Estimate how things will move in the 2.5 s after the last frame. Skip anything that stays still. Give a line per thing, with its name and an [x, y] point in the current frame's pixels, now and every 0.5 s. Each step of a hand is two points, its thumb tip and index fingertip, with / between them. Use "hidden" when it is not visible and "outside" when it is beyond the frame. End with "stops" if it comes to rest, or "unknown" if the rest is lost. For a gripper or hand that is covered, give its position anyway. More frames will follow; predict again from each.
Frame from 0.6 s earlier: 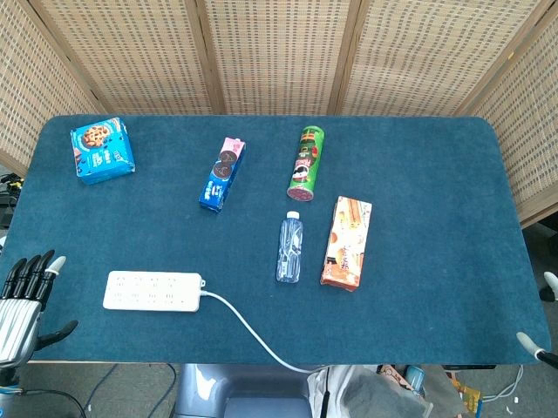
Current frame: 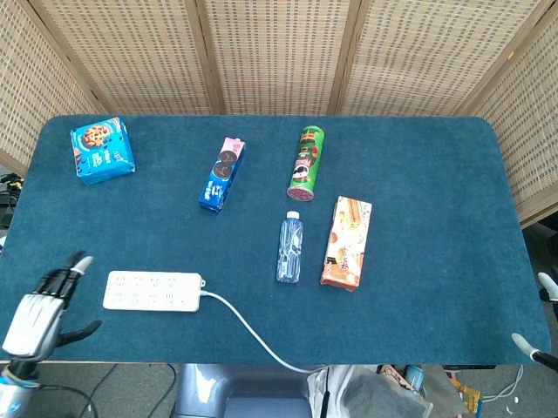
left robot hand: [100, 322]/[92, 258] [136, 304]/[152, 281] [163, 303]/[179, 285] [168, 306]/[184, 290] [166, 302]/[182, 284] [126, 301]/[111, 250]

